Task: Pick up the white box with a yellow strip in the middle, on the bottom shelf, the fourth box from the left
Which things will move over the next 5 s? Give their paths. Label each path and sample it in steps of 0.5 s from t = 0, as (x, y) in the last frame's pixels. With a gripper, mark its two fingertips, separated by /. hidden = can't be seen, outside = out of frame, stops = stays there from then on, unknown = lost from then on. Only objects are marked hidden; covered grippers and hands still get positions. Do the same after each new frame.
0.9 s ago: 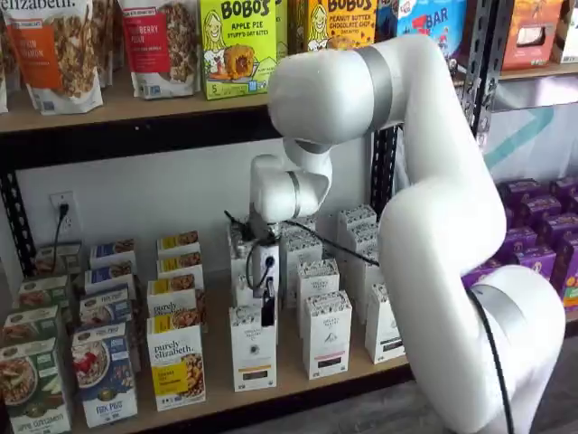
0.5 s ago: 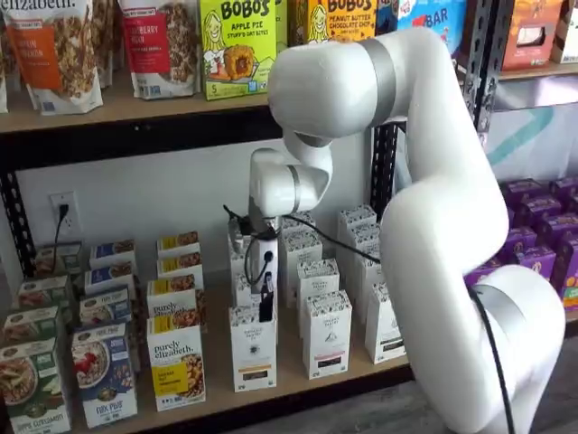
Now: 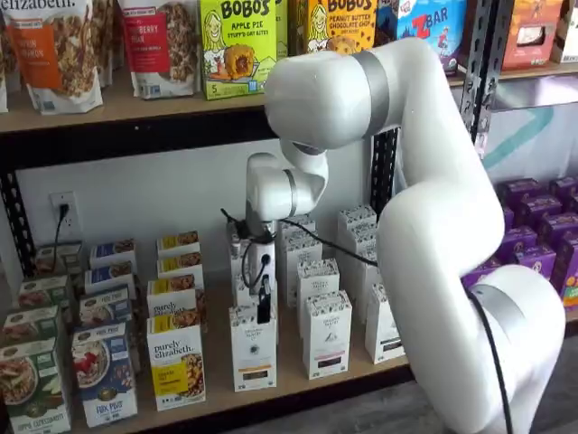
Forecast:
white box with yellow strip: (254, 348) (254, 348) (254, 348) (254, 348) (254, 348) (254, 348) (254, 348) (254, 348) (254, 351) (258, 358) (261, 365)
gripper: (263, 319)/(255, 294) (264, 321)/(256, 297) (263, 322)/(256, 298) (264, 327)/(257, 304) (264, 334)/(257, 309) (264, 334)/(258, 312) (265, 335)/(259, 315) (264, 337)/(259, 317) (264, 335)/(259, 321) (267, 338)/(262, 324) (273, 345)/(268, 330)

